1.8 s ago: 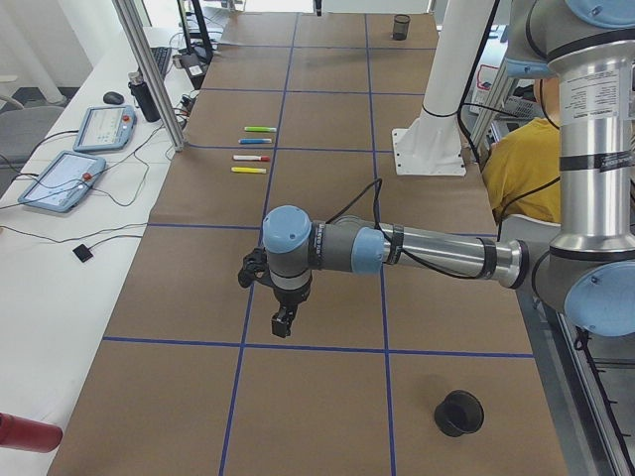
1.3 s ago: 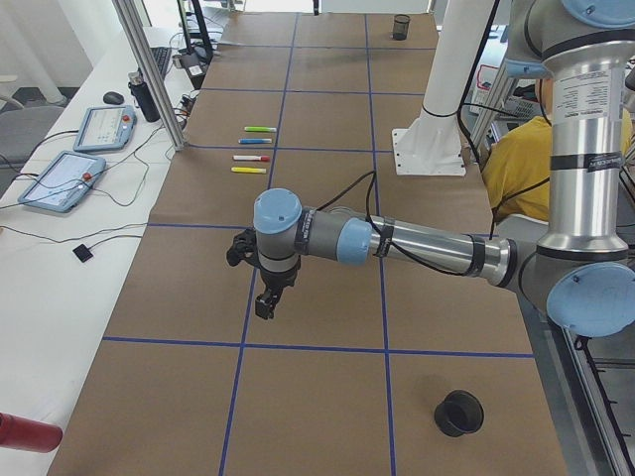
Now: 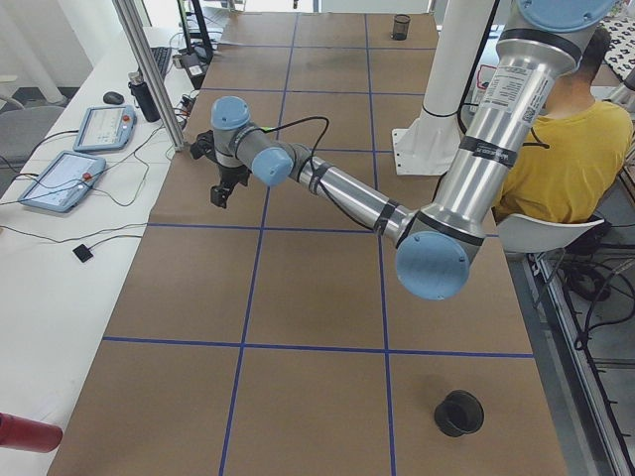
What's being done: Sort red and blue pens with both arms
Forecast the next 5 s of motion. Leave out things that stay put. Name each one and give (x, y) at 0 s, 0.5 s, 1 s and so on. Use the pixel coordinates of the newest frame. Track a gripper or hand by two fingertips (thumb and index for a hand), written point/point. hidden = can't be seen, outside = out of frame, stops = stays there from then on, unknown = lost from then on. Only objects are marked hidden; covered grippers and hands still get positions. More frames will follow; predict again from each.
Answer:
hand on the right: outside outside outside outside outside outside outside (525, 153)/(524, 143) (520, 155)/(517, 147) (515, 157)/(511, 151) (514, 157)/(511, 151)
robot's left gripper: (223, 209)/(243, 189) (246, 178)/(261, 160) (248, 164)/(259, 147) (257, 157)/(263, 141) (261, 160)/(266, 145) (264, 162)/(268, 151) (264, 162)/(267, 154) stops

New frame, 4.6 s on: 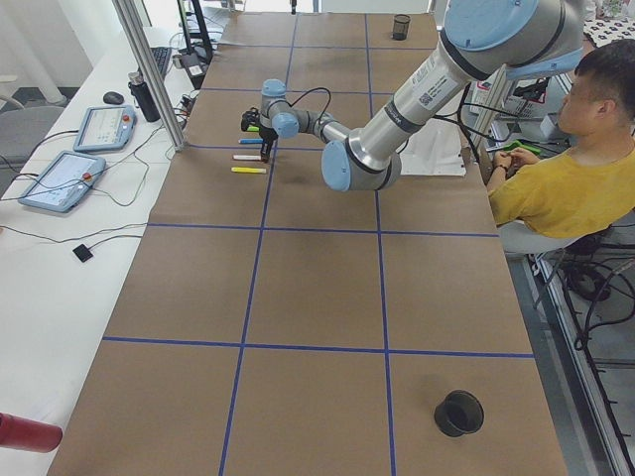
white pen with red cap: (251, 158) (250, 151) (251, 141) (250, 137) (248, 158) (253, 205) (261, 259) (287, 305) (357, 334) (426, 363) (478, 387)
robot's left gripper: (265, 162)/(267, 158) (264, 156)/(265, 153) (264, 143)/(265, 140) (267, 141)/(268, 139) (264, 162)/(268, 160) (244, 205)/(249, 204) (255, 267)/(262, 265) (357, 353)/(359, 344) (448, 379)/(443, 370) (488, 365)/(481, 358) (499, 359)/(492, 355)

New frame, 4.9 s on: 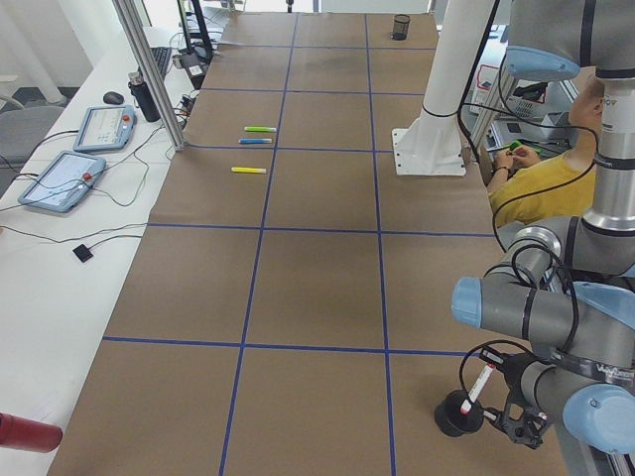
white pen with red cap: (479, 385) (475, 394) (471, 404) (467, 411) stops
robot's left gripper: (497, 360)/(490, 356) (500, 363)/(493, 361) (495, 376)/(488, 374) (502, 391)/(479, 386) (507, 406)/(470, 390) (488, 447)/(453, 413) (416, 459)/(397, 411) (326, 396)/(324, 354) (278, 342)/(287, 307) (273, 332)/(284, 299) (275, 333)/(286, 299)
robot's right gripper: (290, 15)/(288, 6) (290, 14)/(288, 5) (290, 13)/(288, 5) (290, 13)/(288, 5) (290, 13)/(288, 5) (290, 15)/(288, 7) (290, 19)/(288, 10) (291, 22)/(289, 13) (286, 40)/(287, 31) (273, 75)/(277, 65) (260, 108)/(266, 95)

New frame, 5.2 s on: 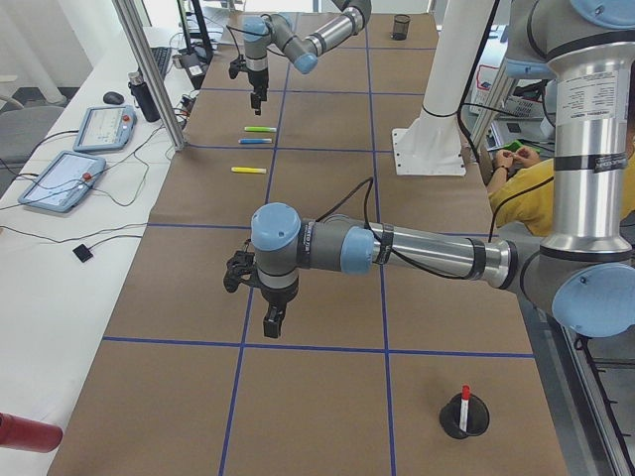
blue pen: (255, 141) (255, 141) (255, 141) (255, 141) (255, 141) (255, 141) (255, 141) (256, 141) (254, 139) (247, 128) (248, 96)
robot's right gripper: (259, 116)/(264, 103) (258, 137)/(263, 124) (261, 144)/(264, 133) (265, 145)/(267, 139) (267, 145)/(268, 140) (267, 145)/(268, 140) (268, 146)/(269, 141) (269, 146)/(270, 142) (268, 145)/(269, 142) (261, 134)/(261, 132) (252, 108)/(253, 105)

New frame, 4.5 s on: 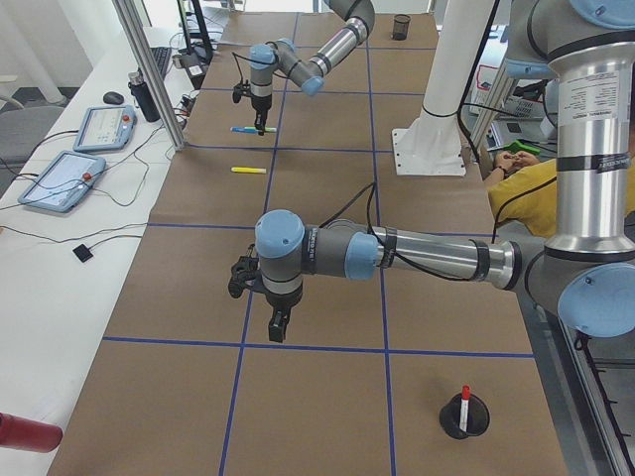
blue pen: (247, 130) (248, 99) (248, 68) (260, 40) (275, 16) hidden hidden hidden hidden (401, 5) (402, 10)
robot's right gripper: (261, 136)/(262, 133) (252, 110)/(253, 108) (260, 74)/(260, 72) (273, 42)/(273, 40) (290, 18)/(290, 17) outside outside (384, 1)/(386, 1) (398, 4)/(400, 4) (407, 4)/(410, 5) (409, 7)/(411, 9)

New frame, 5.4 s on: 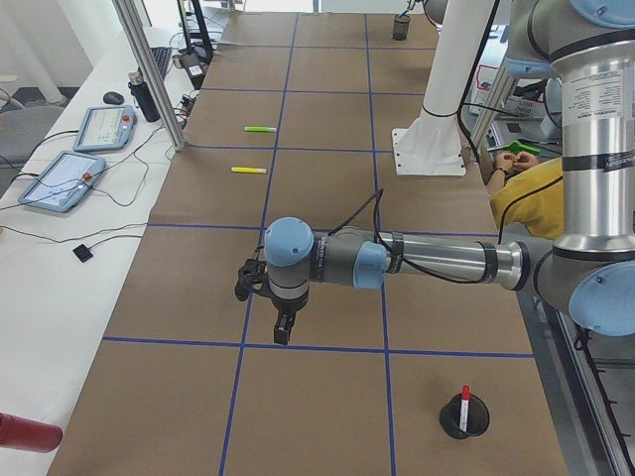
robot's right gripper: (407, 12)/(410, 13) (407, 14)/(410, 15) (404, 11)/(411, 14) (400, 5)/(414, 12) (397, 3)/(410, 9) outside/(401, 3) outside outside (346, 0)/outside (330, 8)/(332, 1) (319, 17)/(319, 8)

